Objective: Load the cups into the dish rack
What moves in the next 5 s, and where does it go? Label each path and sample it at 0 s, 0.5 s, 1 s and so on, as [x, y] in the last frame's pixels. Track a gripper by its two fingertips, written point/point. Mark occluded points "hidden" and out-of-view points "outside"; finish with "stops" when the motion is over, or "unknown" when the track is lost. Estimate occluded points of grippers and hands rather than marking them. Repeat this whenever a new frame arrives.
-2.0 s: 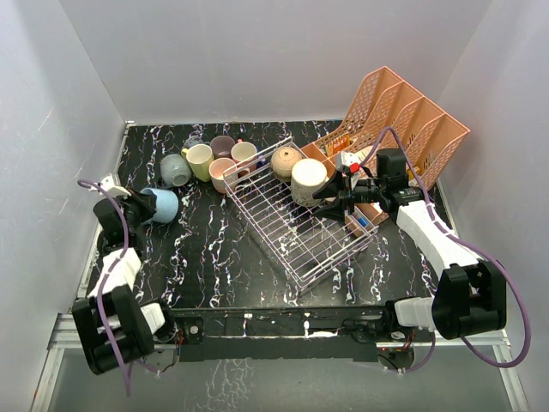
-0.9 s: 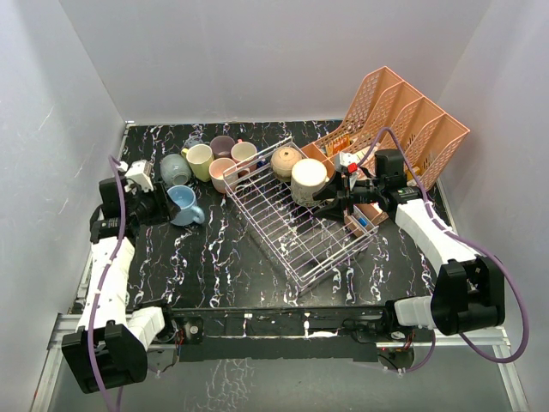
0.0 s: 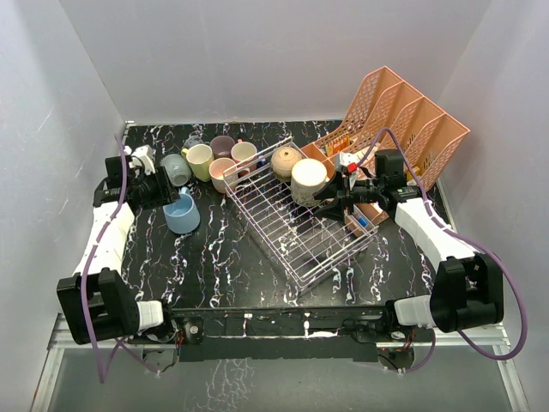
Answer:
light blue mug: [181, 213] [180, 217] [180, 215] [180, 215] [175, 218] [177, 210] [208, 175] [251, 148] [268, 143] [283, 139] [281, 144]
robot's left gripper: [166, 200]/[178, 196] [172, 207]/[185, 203] [170, 206]/[182, 197] [174, 214]/[189, 204] [184, 211]/[186, 210] [177, 204]/[179, 203] [213, 167]/[214, 166] [256, 145]/[257, 146] [285, 142]/[287, 143] [292, 142]/[293, 143] [260, 162]/[272, 171]
robot's right gripper: [313, 212]/[314, 197] [314, 211]/[315, 196] [314, 211]/[315, 196] [314, 212]/[315, 197] [314, 212]/[316, 197] [314, 214]/[315, 199] [310, 198]/[305, 181] [296, 184]/[290, 177] [290, 180]/[284, 180] [284, 173]/[283, 174] [286, 183]/[285, 183]

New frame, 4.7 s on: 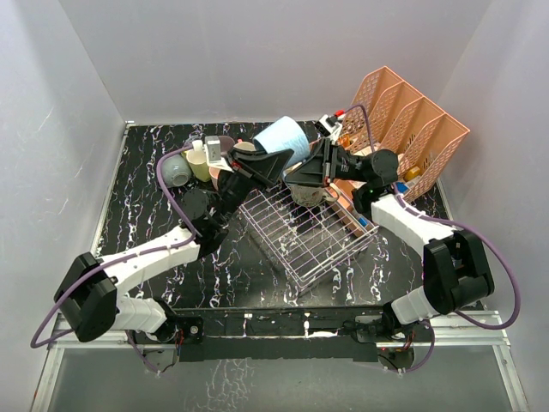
light blue mug: [282, 143] [280, 145] [273, 154] [264, 170] [263, 178] [261, 185] [258, 187] [255, 184] stops
robot's left gripper: [290, 147]/[292, 148] [233, 182]/[252, 191] [189, 216]/[221, 218] [187, 200]/[221, 204] [179, 201]/[209, 197] [184, 223]/[210, 215] [178, 228]/[204, 218] stops
robot's right gripper: [284, 177]/[283, 178] [288, 182]/[287, 182] [284, 176]/[286, 174] [273, 189]/[275, 186] [275, 189]/[278, 186] [279, 195]/[281, 192] [274, 194]/[276, 190] [269, 189]/[272, 185] stops

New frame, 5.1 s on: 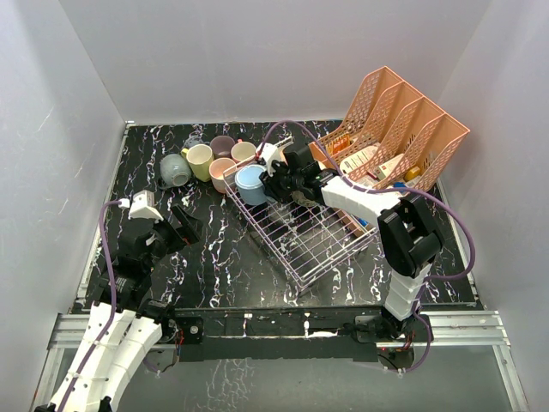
robot's left gripper: [176, 230]/[202, 220] [177, 232]/[203, 222] [179, 231]/[205, 222] [182, 229]/[207, 219] [186, 226]/[210, 216] [188, 228]/[211, 219] stops
robot's right gripper: [266, 192]/[271, 186] [266, 192]/[274, 181] [267, 196]/[275, 180] [265, 200]/[271, 182] [261, 200]/[262, 181] [255, 196]/[255, 176] [243, 204]/[245, 185] [245, 192]/[249, 176] [256, 190]/[260, 178] [256, 194]/[261, 175] [265, 180]/[266, 177]

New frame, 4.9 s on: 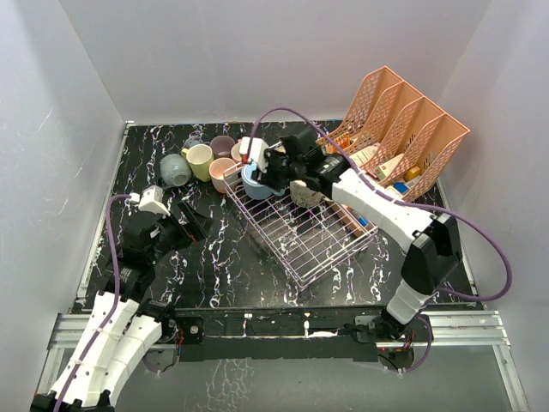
grey-green round mug: [175, 171] [175, 171] [175, 171] [175, 171] [175, 171] [175, 171] [175, 171] [177, 176] [180, 185] [183, 192] [183, 194]
robot's left gripper: [189, 229]/[212, 219] [189, 229]/[213, 219] [189, 229]/[213, 219] [188, 215]/[214, 207] [175, 186]/[198, 176] [159, 160]/[171, 149] [152, 165]/[161, 153] [163, 162]/[169, 150] [165, 170]/[171, 158] [167, 185]/[176, 174] [170, 182]/[186, 175]
robot's right gripper: [258, 182]/[261, 171] [271, 196]/[271, 195] [275, 187]/[276, 186] [275, 181]/[276, 178] [309, 197]/[310, 188] [318, 201]/[319, 192] stops

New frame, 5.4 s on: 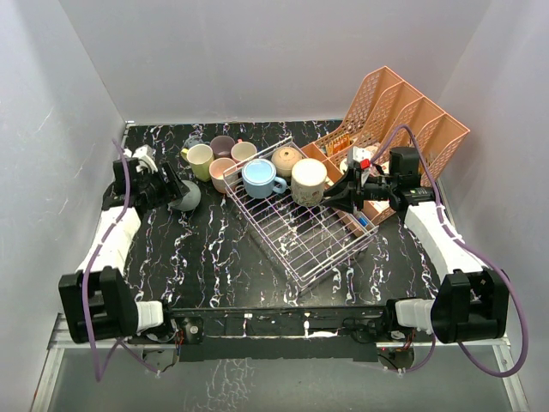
grey-green round mug: [184, 196] [184, 196] [184, 196] [185, 199] [191, 207] [201, 211] [197, 216] [195, 220] [195, 220] [194, 221] [194, 214]
robot's left gripper: [170, 196]/[187, 189] [177, 197]/[194, 193] [184, 200]/[197, 196] [193, 198]/[194, 197] [191, 200]/[191, 200] [191, 200]/[191, 200] [195, 206]/[196, 206] [188, 216]/[204, 212] [192, 226]/[208, 222] [201, 224]/[206, 222] [203, 223]/[205, 223]

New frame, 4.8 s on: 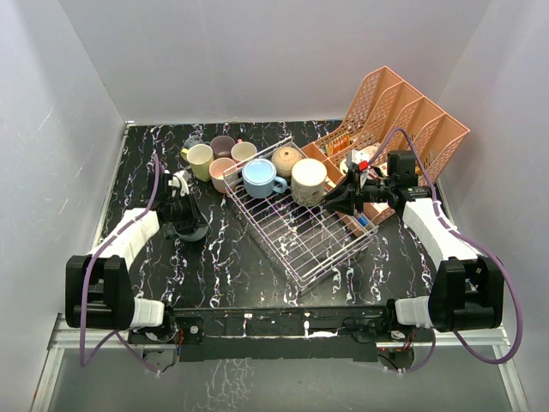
grey-green round mug: [190, 226] [200, 197] [210, 168] [248, 154] [285, 142] [298, 136] [302, 139] [304, 144] [301, 159] [300, 184] [289, 200]
robot's left gripper: [204, 224]/[206, 224] [205, 208]/[206, 207] [216, 160]/[216, 159] [263, 141]/[263, 141] [292, 135]/[291, 134] [295, 132]/[294, 132] [295, 130]/[294, 129] [284, 147]/[274, 144] [250, 182]/[259, 181] [215, 221]/[238, 219] [208, 223]/[232, 220]
robot's right gripper: [323, 205]/[324, 197] [323, 206]/[324, 198] [318, 190]/[318, 177] [299, 181]/[295, 153] [289, 178]/[284, 150] [290, 171]/[286, 151] [290, 164]/[289, 160] [296, 169]/[295, 165] [299, 177]/[299, 173] [311, 203]/[312, 199] [305, 213]/[307, 209]

